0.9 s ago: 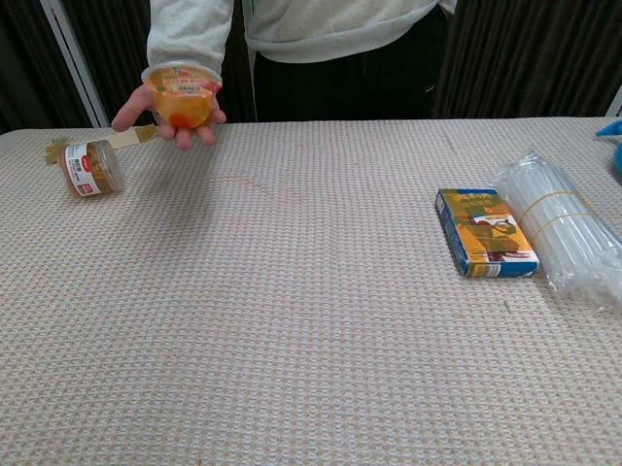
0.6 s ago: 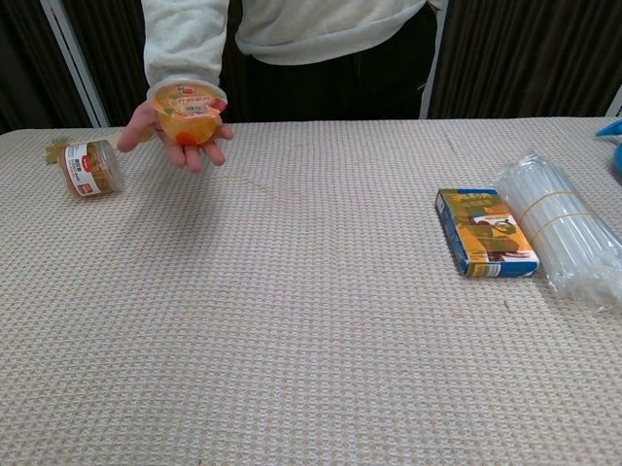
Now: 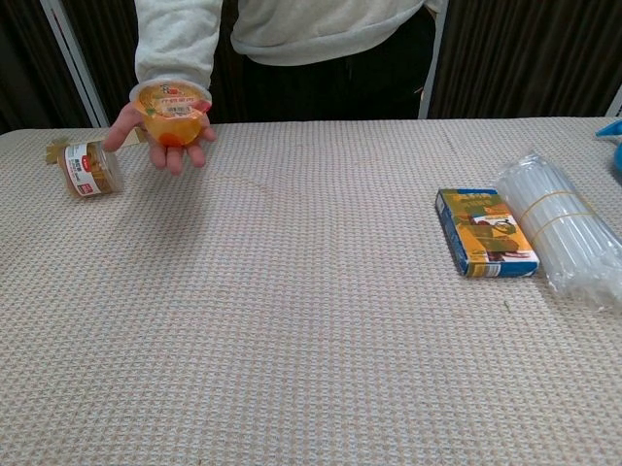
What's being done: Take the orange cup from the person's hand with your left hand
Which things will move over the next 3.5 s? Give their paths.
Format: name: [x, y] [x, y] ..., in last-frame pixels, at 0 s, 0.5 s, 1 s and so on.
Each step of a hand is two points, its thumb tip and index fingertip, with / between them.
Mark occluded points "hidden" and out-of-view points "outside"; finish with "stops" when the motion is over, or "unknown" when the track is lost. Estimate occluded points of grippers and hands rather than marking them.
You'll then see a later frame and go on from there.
orange jelly cup: [171, 112] [162, 107] [163, 101] [175, 91] [190, 70] [103, 49] [6, 210] [80, 287]
human hand: [108, 148]/[158, 165] [98, 144]/[148, 160] [95, 138]/[153, 157] [101, 141]/[162, 155] [111, 145]/[174, 159] [113, 139]/[173, 155] [114, 135]/[175, 151] [114, 132]/[175, 149]
left five-fingered robot hand: outside [54, 139]/[111, 47] [150, 127]/[187, 53] [169, 118]/[194, 55] [189, 100]/[209, 39] [112, 86]/[121, 4] [0, 250]/[51, 176] [51, 339]/[113, 232]

